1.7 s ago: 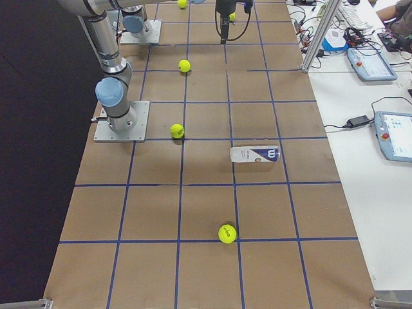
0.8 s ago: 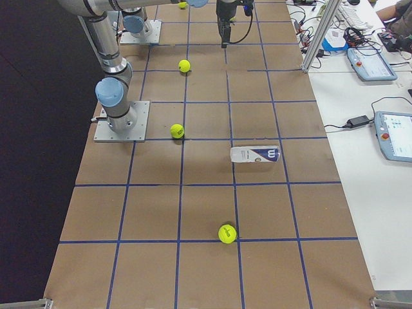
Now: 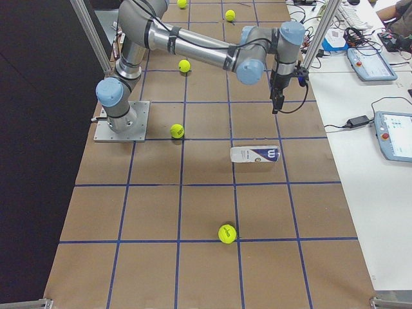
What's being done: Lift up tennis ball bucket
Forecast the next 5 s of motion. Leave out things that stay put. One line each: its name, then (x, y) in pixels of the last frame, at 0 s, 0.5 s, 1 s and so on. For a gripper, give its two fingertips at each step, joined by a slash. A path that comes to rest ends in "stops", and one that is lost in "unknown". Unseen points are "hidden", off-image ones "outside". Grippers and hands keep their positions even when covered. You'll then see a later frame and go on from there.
white and blue tennis ball can: (255, 154) (255, 154) (255, 154) (256, 153) (258, 150) (258, 117) (250, 73) (242, 62) (234, 59) stops
robot's right gripper: (276, 108)/(278, 122) (283, 135)/(286, 149) (273, 145)/(276, 160) (272, 148)/(275, 163) (278, 140)/(283, 152) (277, 104)/(285, 114) (257, 57)/(268, 63) (239, 47)/(251, 48) (225, 45)/(236, 45) (221, 45)/(234, 43) (229, 46)/(243, 44)

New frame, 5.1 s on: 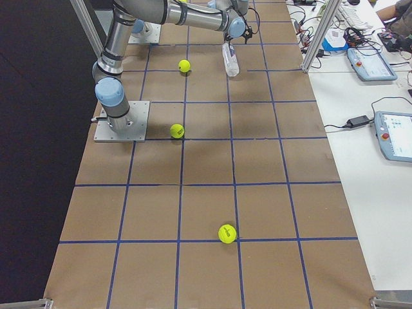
robot's left gripper: outside outside outside outside outside outside (223, 15)/(225, 18) (227, 35)/(229, 36) (232, 44)/(234, 44) (232, 48)/(234, 46) (231, 49)/(233, 47)
robot's right gripper: (230, 46)/(245, 44) (239, 47)/(256, 48) (224, 34)/(241, 41) (224, 29)/(233, 41) (227, 33)/(232, 47) (226, 37)/(230, 51) (224, 38)/(228, 51) stops

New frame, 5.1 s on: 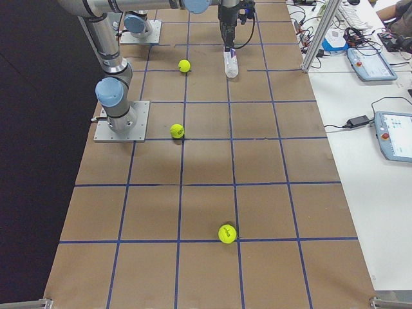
white and blue tennis ball can: (230, 61) (232, 53) (234, 45) (237, 37) (243, 26) (246, 30) (249, 34) (252, 38) (252, 40) stops
robot's left gripper: (231, 49)/(232, 47) (233, 45)/(234, 44) (236, 34)/(236, 34) (239, 12)/(239, 12) (248, 11)/(249, 11) (252, 22)/(252, 23) (254, 29)/(254, 29) (254, 31)/(254, 32) (255, 30)/(254, 33) (255, 20)/(252, 28) outside/(239, 8)

